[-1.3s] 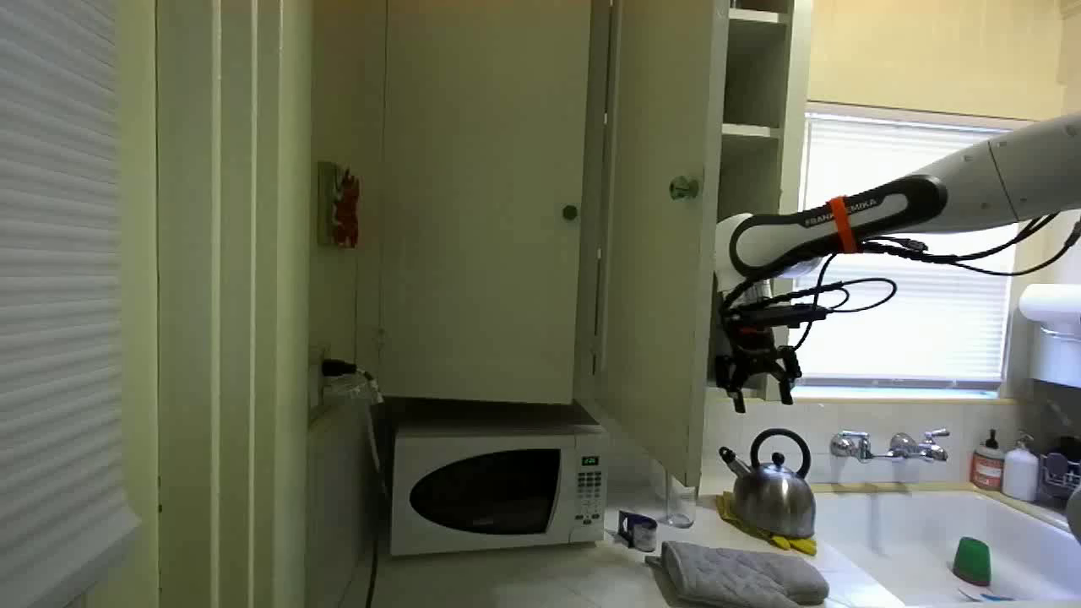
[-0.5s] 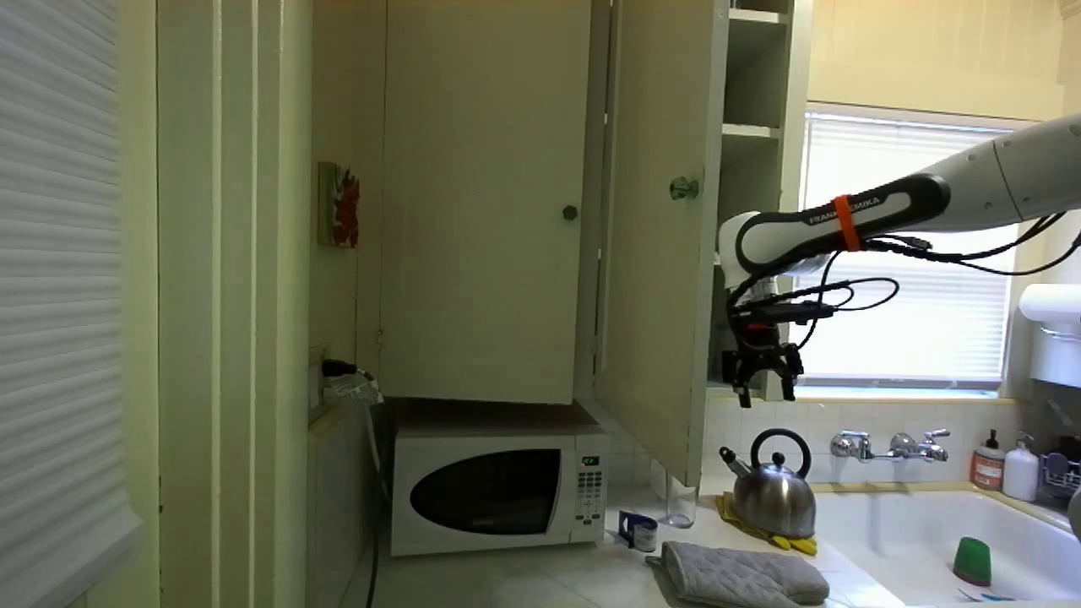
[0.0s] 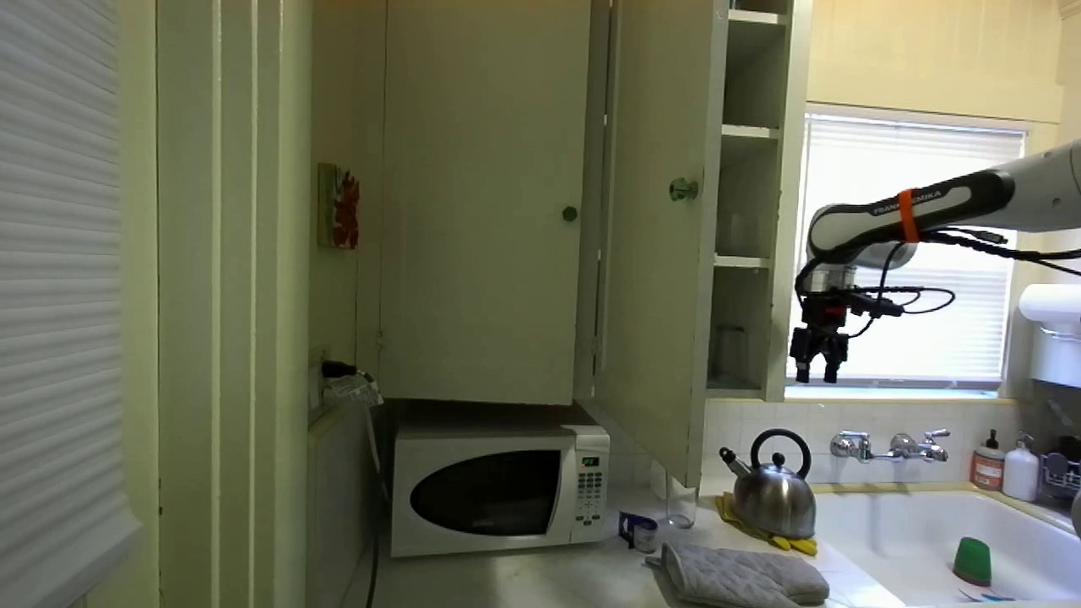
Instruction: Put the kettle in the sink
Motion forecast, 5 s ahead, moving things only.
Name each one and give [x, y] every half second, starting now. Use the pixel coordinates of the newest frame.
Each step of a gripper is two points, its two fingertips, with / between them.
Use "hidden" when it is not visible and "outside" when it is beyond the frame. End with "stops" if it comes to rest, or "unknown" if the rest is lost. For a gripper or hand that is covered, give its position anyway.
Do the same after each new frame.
gripper: [828, 384]/[803, 384] [846, 422]/[834, 419] [835, 415]/[823, 416] [807, 416]/[805, 421] [802, 424]/[800, 429] [795, 422]/[794, 427] [794, 421]/[800, 428] [790, 433]/[799, 442] stops

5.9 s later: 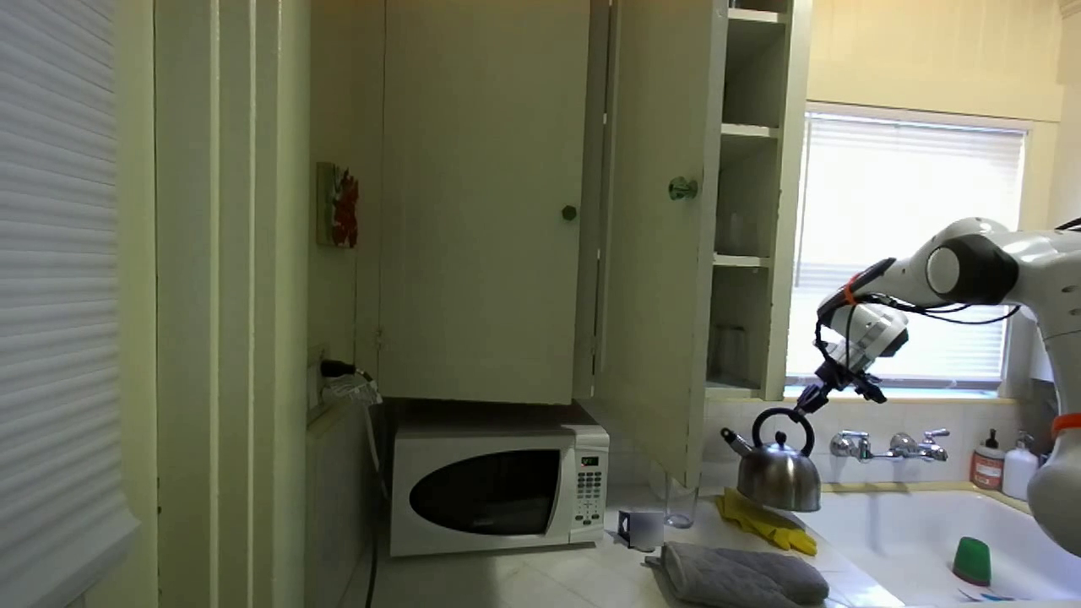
steel kettle: [775, 466] [812, 459] [849, 456] [881, 481] [905, 514] [905, 531] [889, 534] [873, 537] [878, 551] [881, 560] [883, 565]
gripper: [792, 421]/[793, 423] [816, 406]/[816, 408] [865, 410]/[862, 412] [895, 432]/[890, 434] [920, 467]/[914, 469] [922, 480]/[914, 481] [911, 495]/[904, 495] [889, 494]/[881, 494] [894, 506]/[887, 506] [896, 522]/[888, 522] [898, 523]/[890, 523]

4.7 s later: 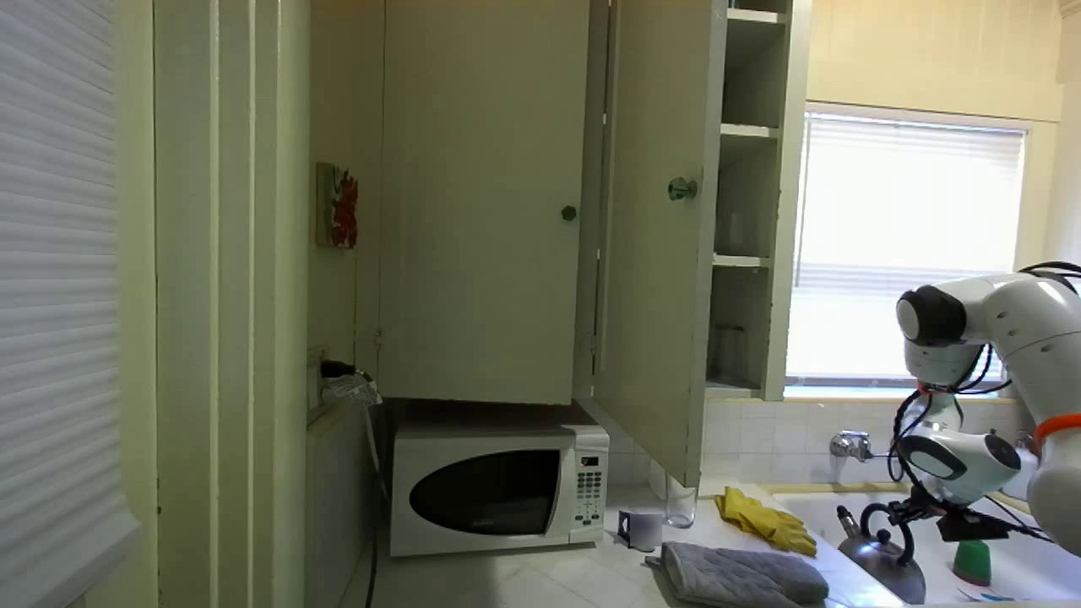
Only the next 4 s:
gripper: [897, 523]/[890, 523] [898, 523]/[891, 524] [898, 523]/[890, 524] [908, 515]/[884, 519] [923, 504]/[891, 512] [925, 497]/[892, 504] [927, 528]/[890, 527] [910, 482]/[876, 477] [892, 432]/[868, 426]

